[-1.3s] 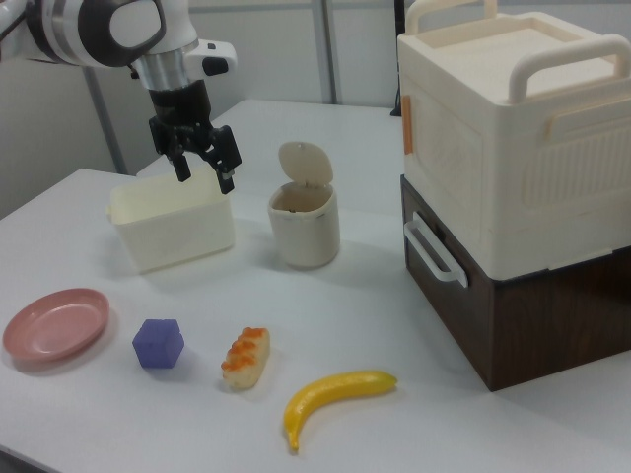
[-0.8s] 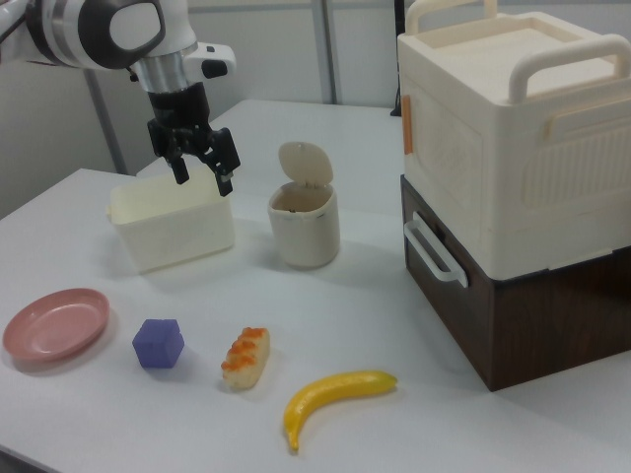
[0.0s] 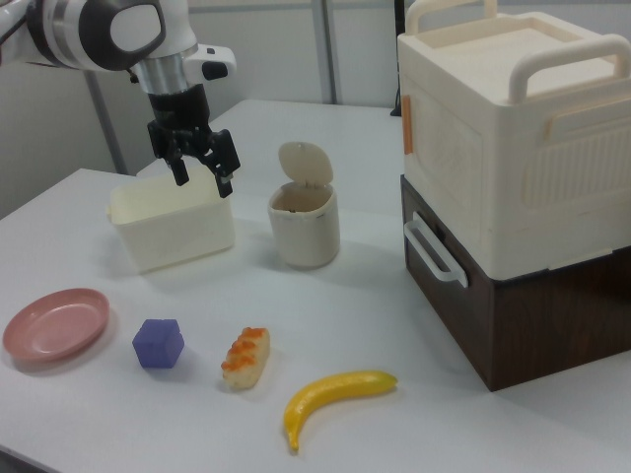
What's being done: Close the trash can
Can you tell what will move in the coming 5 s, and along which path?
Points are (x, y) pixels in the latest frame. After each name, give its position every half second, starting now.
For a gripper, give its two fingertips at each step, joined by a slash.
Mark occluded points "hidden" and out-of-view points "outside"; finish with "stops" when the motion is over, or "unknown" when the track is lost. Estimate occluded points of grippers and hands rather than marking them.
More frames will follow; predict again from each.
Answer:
gripper: (226, 194)/(186, 183) (226, 194)/(186, 183) (226, 194)/(186, 184) (226, 196)/(186, 186) (227, 197)/(206, 195) (249, 180)/(249, 180) (269, 144)/(268, 143) (291, 132)/(291, 132) (299, 119)/(298, 119) (308, 134)/(308, 134) (308, 159)/(307, 158)

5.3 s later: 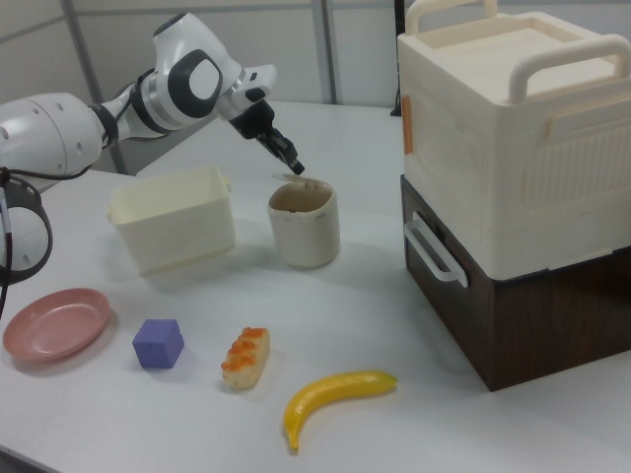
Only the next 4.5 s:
gripper: (301, 173)/(301, 172) (295, 195)/(295, 195) (295, 204)/(295, 204) (294, 202)/(294, 201) (288, 151)/(288, 151) (251, 171)/(251, 171) (226, 183)/(226, 183) (220, 189)/(213, 187) (231, 190)/(193, 177) (222, 189)/(181, 176)

